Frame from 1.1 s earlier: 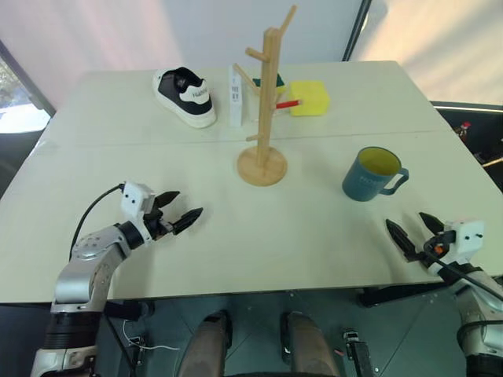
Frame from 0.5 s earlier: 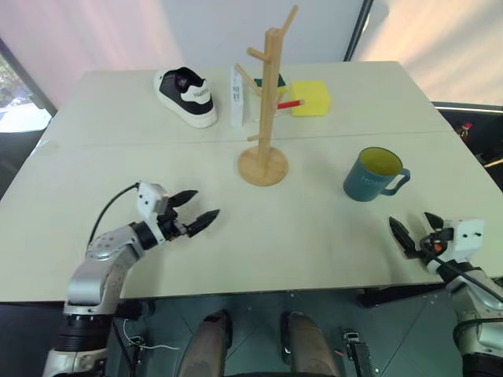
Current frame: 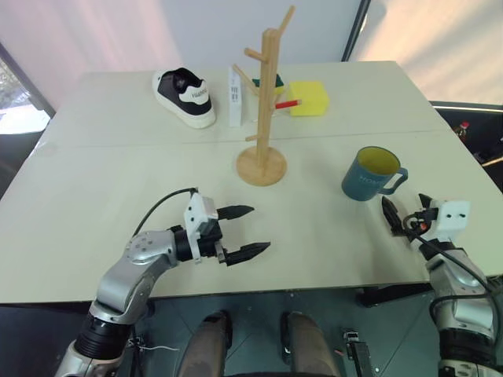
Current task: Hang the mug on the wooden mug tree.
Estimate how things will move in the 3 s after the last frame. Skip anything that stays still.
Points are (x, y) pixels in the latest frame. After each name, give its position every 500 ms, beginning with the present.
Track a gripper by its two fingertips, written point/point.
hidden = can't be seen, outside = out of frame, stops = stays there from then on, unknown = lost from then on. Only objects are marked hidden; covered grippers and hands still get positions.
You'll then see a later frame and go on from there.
teal mug with yellow-green interior: (373, 174) (372, 173) (364, 174) (336, 172) (294, 136) (288, 129) (277, 130)
left gripper: (255, 208)/(271, 243) (257, 204)/(275, 239) (253, 203)/(270, 236) (234, 193)/(254, 223) (207, 175)/(229, 200) (204, 173)/(228, 198) (196, 160)/(222, 184)
right gripper: (383, 196)/(419, 193) (381, 188)/(413, 185) (378, 182)/(390, 178) (355, 166)/(360, 161) (313, 115)/(316, 111) (306, 109)/(308, 104) (291, 108)/(294, 103)

